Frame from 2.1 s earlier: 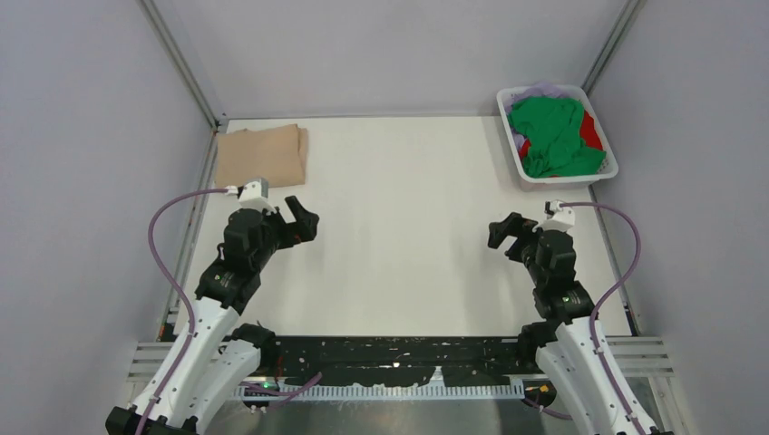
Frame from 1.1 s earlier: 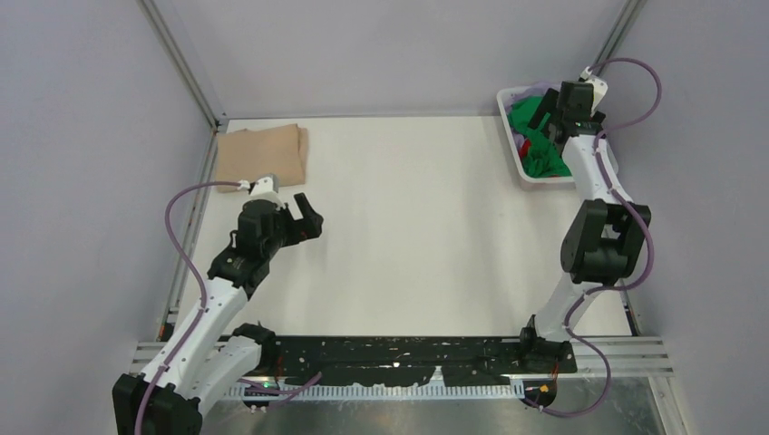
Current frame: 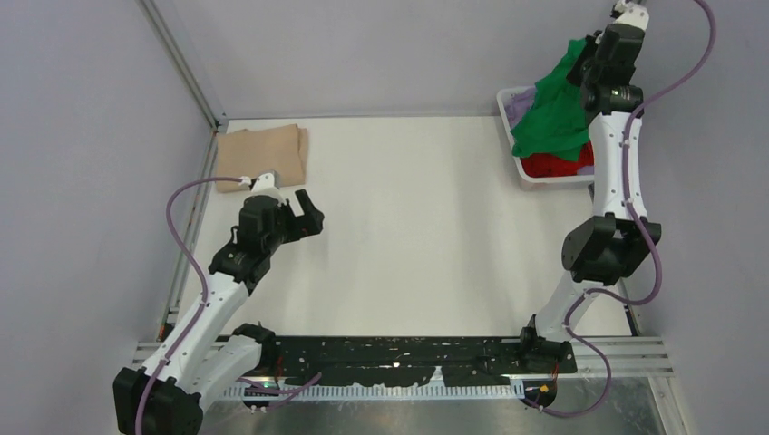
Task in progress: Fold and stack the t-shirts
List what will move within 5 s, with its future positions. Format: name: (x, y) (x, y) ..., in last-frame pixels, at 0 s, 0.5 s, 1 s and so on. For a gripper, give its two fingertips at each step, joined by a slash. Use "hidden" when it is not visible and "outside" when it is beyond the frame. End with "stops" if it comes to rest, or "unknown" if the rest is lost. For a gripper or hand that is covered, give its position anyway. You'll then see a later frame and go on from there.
green t-shirt: (556, 108) (492, 99) (430, 228) (437, 246) (440, 251) (440, 251) (439, 252) (435, 252) (425, 242) (416, 233) (417, 228)
robot's left gripper: (288, 221)/(321, 213) (284, 218)/(317, 210) (282, 220)/(314, 212) (303, 229)/(333, 221) (354, 227)/(382, 222) (380, 235)/(407, 230) (405, 241)/(406, 240) (393, 240)/(394, 240) (382, 240)/(383, 240) (359, 189)/(360, 189) (284, 189)/(284, 190)
robot's right gripper: (575, 64)/(577, 65) (506, 48)/(509, 48) (437, 175)/(438, 174) (448, 197)/(481, 196) (479, 229)/(513, 236) (481, 238)/(513, 246) (487, 243)/(521, 253) (472, 267)/(498, 274) (478, 270)/(480, 271) (506, 195)/(508, 195) (560, 187)/(562, 186)

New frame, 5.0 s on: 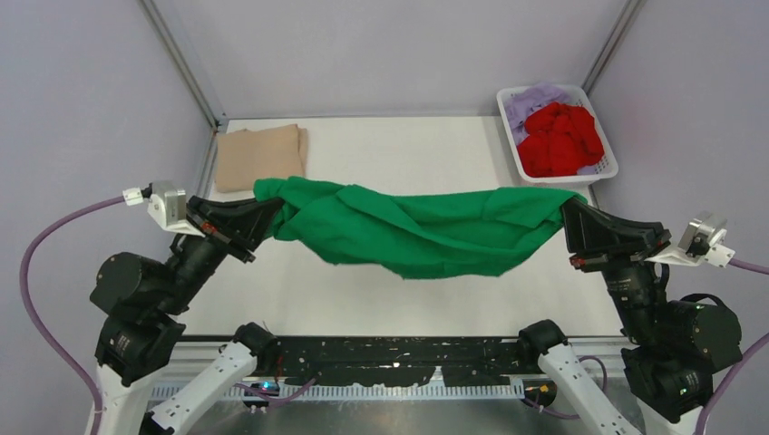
green t-shirt: (417, 227) (401, 253) (406, 248) (408, 247) (411, 244) (416, 234) (422, 225) (423, 222) (424, 222) (424, 221) (422, 216)
robot's left gripper: (282, 191)/(283, 192) (296, 214)/(331, 206) (318, 227)/(348, 218) (348, 257)/(377, 250) (399, 269)/(425, 264) (410, 247)/(437, 248) (326, 300)/(355, 305) (337, 299)/(357, 302) (357, 294)/(358, 295) (358, 286)/(359, 286) (347, 277)/(348, 277)
robot's right gripper: (562, 189)/(563, 189) (480, 192)/(505, 198) (465, 212)/(498, 220) (449, 248)/(479, 257) (418, 188)/(445, 195) (425, 163)/(453, 167) (455, 216)/(488, 221) (458, 238)/(491, 244) (445, 262)/(479, 261) (422, 309)/(446, 300) (438, 292)/(441, 292)

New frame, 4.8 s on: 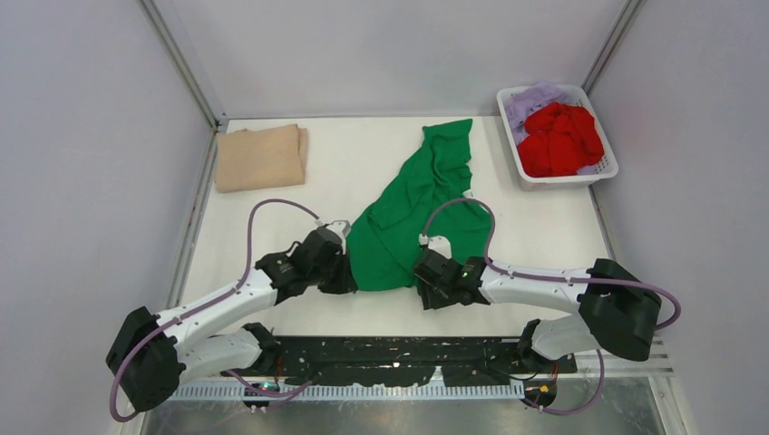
green t-shirt: (423, 220) (422, 210) (416, 176) (423, 217) (417, 251) (397, 236) (387, 245) (386, 244) (389, 244) (413, 251) (418, 255)
robot's left gripper: (354, 285)/(355, 285) (330, 256)/(331, 256) (280, 170)/(280, 170) (177, 166)/(177, 166) (171, 172)/(172, 172) (285, 156)/(286, 155) (290, 168)/(320, 154) (305, 230)/(334, 216) (325, 245)/(354, 232) (360, 262)/(389, 252) (349, 248)/(379, 238)
robot's right gripper: (425, 301)/(441, 298) (465, 264)/(467, 265) (543, 148)/(545, 149) (650, 105)/(653, 105) (663, 115)/(666, 114) (483, 107)/(485, 106) (436, 142)/(468, 137) (433, 217)/(465, 218) (439, 235)/(470, 243) (476, 236)/(506, 249) (470, 230)/(503, 236)

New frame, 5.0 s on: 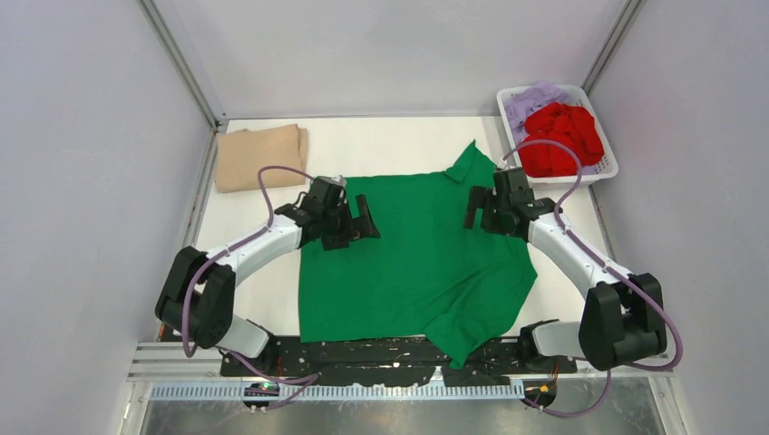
green t-shirt: (418, 256) (418, 256) (418, 256) (418, 256) (418, 256) (418, 256) (418, 256) (418, 256) (413, 243) (412, 217) (412, 213)
robot's left gripper: (348, 244)/(378, 235) (340, 241)/(369, 230) (335, 243)/(365, 234) (333, 246)/(363, 237) (332, 245)/(362, 236) (332, 243)/(362, 235) (324, 235)/(355, 225) (323, 252)/(355, 245) (319, 228)/(350, 219) (321, 207)/(351, 198) (312, 212)/(343, 202)
robot's right gripper: (466, 223)/(499, 230) (438, 173)/(464, 186) (431, 157)/(454, 173) (417, 117)/(440, 129) (430, 142)/(456, 151) (425, 149)/(450, 160) (416, 129)/(441, 139) (455, 201)/(487, 207) (451, 223)/(483, 228) (450, 189)/(479, 196) (451, 187)/(482, 191)

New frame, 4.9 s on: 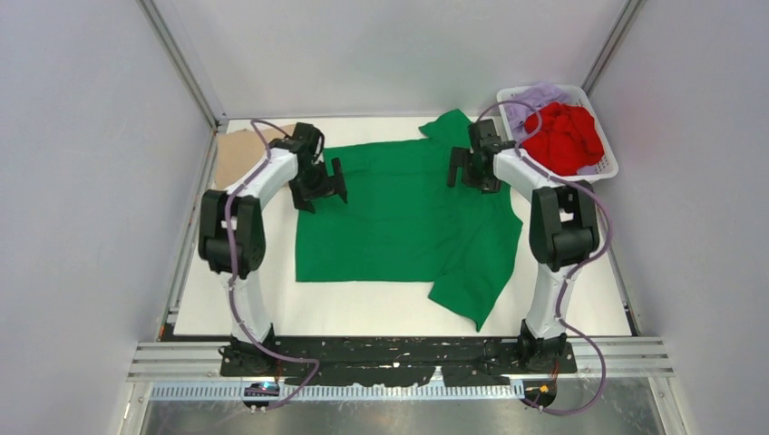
robot's left gripper: (316, 211)/(346, 201) (282, 284)/(313, 270) (295, 283)/(307, 273) (304, 272)/(305, 271) (299, 274)/(300, 273) (299, 277)/(300, 276) (298, 280)/(299, 280) (295, 293)/(296, 292) (302, 273)/(303, 272) (303, 235)/(304, 234) (301, 217)/(302, 216)
robot's right gripper: (450, 186)/(481, 191) (474, 204)/(508, 212) (475, 210)/(509, 219) (477, 212)/(511, 220) (461, 253)/(495, 253) (456, 316)/(475, 312) (462, 318)/(465, 318) (471, 334)/(473, 333) (470, 287)/(472, 286) (473, 240)/(475, 240) (474, 209)/(476, 209)

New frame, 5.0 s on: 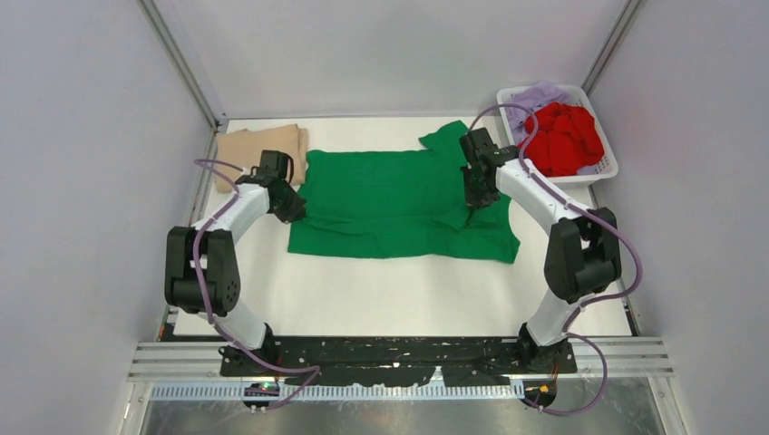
green t-shirt: (407, 198) (407, 197) (407, 197) (407, 197) (407, 197) (407, 197) (407, 197) (407, 198) (408, 205) (413, 230) (418, 255)
robot's left gripper: (301, 216)/(302, 216) (289, 210)/(313, 188) (298, 217)/(325, 198) (314, 222)/(340, 204) (314, 216)/(340, 198) (312, 223)/(338, 206) (311, 223)/(338, 206) (314, 223)/(341, 206) (311, 244)/(338, 228) (311, 282)/(339, 266) (306, 306)/(334, 287)
robot's right gripper: (475, 207)/(477, 207) (457, 175)/(480, 170) (445, 204)/(476, 205) (425, 206)/(453, 210) (403, 158)/(428, 163) (430, 206)/(459, 211) (405, 188)/(433, 190) (424, 199)/(454, 202) (451, 230)/(480, 236) (464, 269)/(496, 277) (469, 281)/(501, 292)

